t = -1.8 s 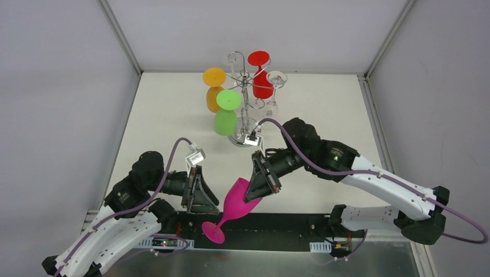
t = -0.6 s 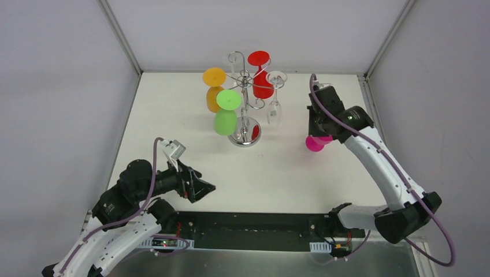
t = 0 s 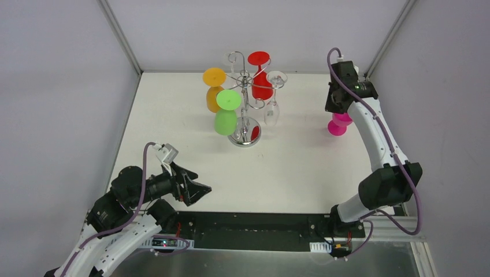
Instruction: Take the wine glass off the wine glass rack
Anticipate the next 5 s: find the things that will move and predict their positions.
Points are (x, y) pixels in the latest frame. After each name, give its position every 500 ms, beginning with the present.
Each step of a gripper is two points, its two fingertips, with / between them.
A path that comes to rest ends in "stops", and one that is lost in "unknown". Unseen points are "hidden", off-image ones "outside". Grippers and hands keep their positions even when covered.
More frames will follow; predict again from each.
magenta wine glass: (340, 120) (343, 107) (343, 104) (340, 104) stops
robot's right gripper: (335, 110)/(335, 110) (340, 96)/(340, 96) (338, 92)/(338, 92) (335, 96)/(335, 96) (331, 93)/(339, 96) (334, 89)/(343, 93) (340, 72)/(352, 78) (320, 71)/(330, 80) (299, 62)/(305, 72) (287, 63)/(292, 74) (282, 67)/(287, 77)

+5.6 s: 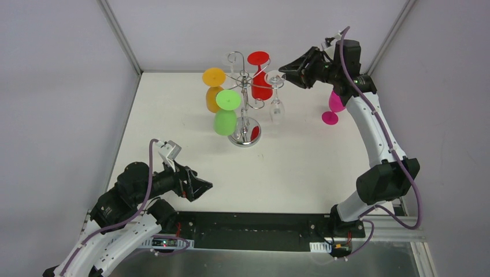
clear wine glass: (276, 99) (275, 99) (274, 96) (274, 96) (277, 97) (279, 99) (278, 96) (271, 97) (267, 93) (273, 89) (284, 88)
robot's right gripper: (280, 70)/(283, 76) (276, 73)/(278, 78) (276, 77)/(276, 77) (276, 77)/(276, 77) (281, 79)/(281, 79) (283, 79)/(283, 79) (284, 77)/(284, 77) (277, 77)/(277, 77) (273, 73)/(273, 73) (277, 64)/(277, 64) (289, 65)/(289, 65)

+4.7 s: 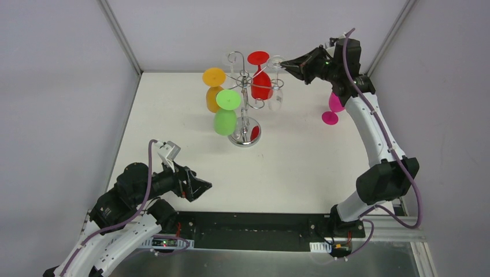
clear wine glass: (276, 86) (292, 90) (298, 102) (284, 123) (268, 155) (245, 170) (228, 167) (213, 165) (210, 167) stops
robot's left gripper: (196, 173)/(211, 183) (196, 172)/(211, 183) (196, 172)/(212, 182) (200, 173)/(214, 178) (204, 178)/(216, 175) (209, 182)/(220, 174) (212, 186)/(221, 177) (213, 188)/(221, 180) (214, 186)/(220, 181) (217, 183)/(218, 182) (217, 183)/(218, 183)
robot's right gripper: (283, 64)/(283, 64) (299, 70)/(299, 70) (306, 89)/(306, 89) (290, 122)/(290, 122) (272, 158)/(272, 158) (250, 187)/(250, 187) (232, 198)/(232, 198) (216, 198)/(216, 198) (214, 201)/(214, 201) (213, 203)/(213, 203) (212, 205)/(212, 201)

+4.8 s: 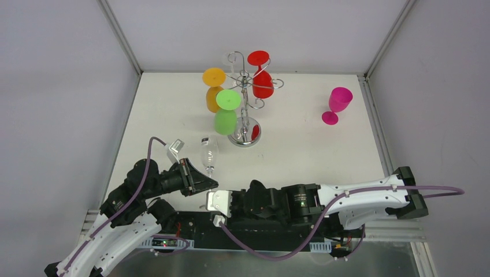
clear wine glass: (209, 168) (212, 172) (216, 183) (216, 194) (214, 201) (212, 205) (211, 206) (209, 208) (209, 209) (212, 209) (223, 204)
robot's left gripper: (217, 182)/(218, 182) (218, 188)/(218, 187) (220, 198)/(220, 198) (217, 210)/(217, 210) (212, 218)/(212, 219) (207, 224)/(207, 224) (206, 225)/(206, 226) (205, 227)/(205, 228) (205, 227)/(204, 228) (207, 221)/(205, 228) (211, 214)/(211, 222)
robot's right gripper: (213, 203)/(213, 203) (216, 207)/(219, 193) (232, 181)/(239, 168) (243, 168)/(250, 158) (241, 174)/(246, 165) (233, 180)/(235, 173) (229, 183)/(229, 180) (229, 188)/(229, 186) (227, 190)/(227, 189) (227, 193)/(227, 193) (234, 197)/(234, 197)

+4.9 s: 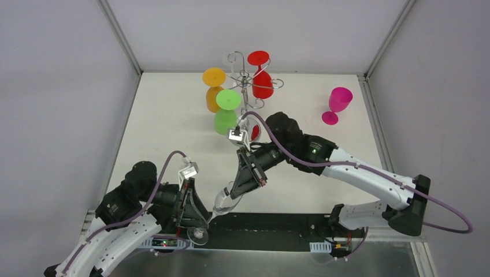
clear wine glass: (218, 208) (238, 191) (259, 174) (285, 155) (311, 136) (325, 124) stops
robot's left gripper: (210, 216)/(209, 224) (213, 207)/(215, 214) (209, 191)/(214, 199) (202, 178)/(212, 187) (195, 173)/(210, 183) (193, 172)/(208, 183) (193, 172)/(208, 183) (193, 172)/(208, 183) (193, 172)/(208, 183) (193, 172)/(209, 182) (193, 168)/(211, 175)
robot's right gripper: (231, 196)/(231, 196) (247, 188)/(247, 188) (268, 164)/(268, 164) (295, 137)/(295, 137) (319, 121)/(319, 121) (330, 109)/(330, 109) (331, 110)/(331, 110) (331, 108)/(331, 108) (329, 106)/(334, 109) (330, 102)/(337, 106) (325, 92)/(334, 96)

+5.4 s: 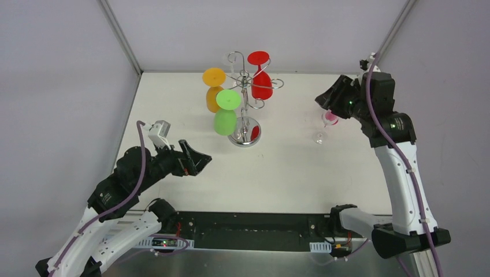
green wine glass: (227, 112) (227, 112) (227, 112) (226, 112) (225, 112) (225, 110) (225, 104) (221, 104) (216, 103) (225, 98) (230, 96)
robot's left gripper: (193, 155)/(211, 156) (198, 138)/(212, 130) (218, 122)/(229, 111) (227, 111)/(233, 102) (231, 105)/(234, 100) (232, 101)/(232, 101) (231, 101)/(231, 101) (223, 100)/(224, 100) (220, 98)/(220, 98) (230, 92)/(230, 92) (234, 88)/(234, 88)
robot's right gripper: (318, 98)/(327, 102) (305, 112)/(313, 115) (296, 134)/(301, 136) (299, 141)/(304, 141) (301, 146)/(306, 146) stops

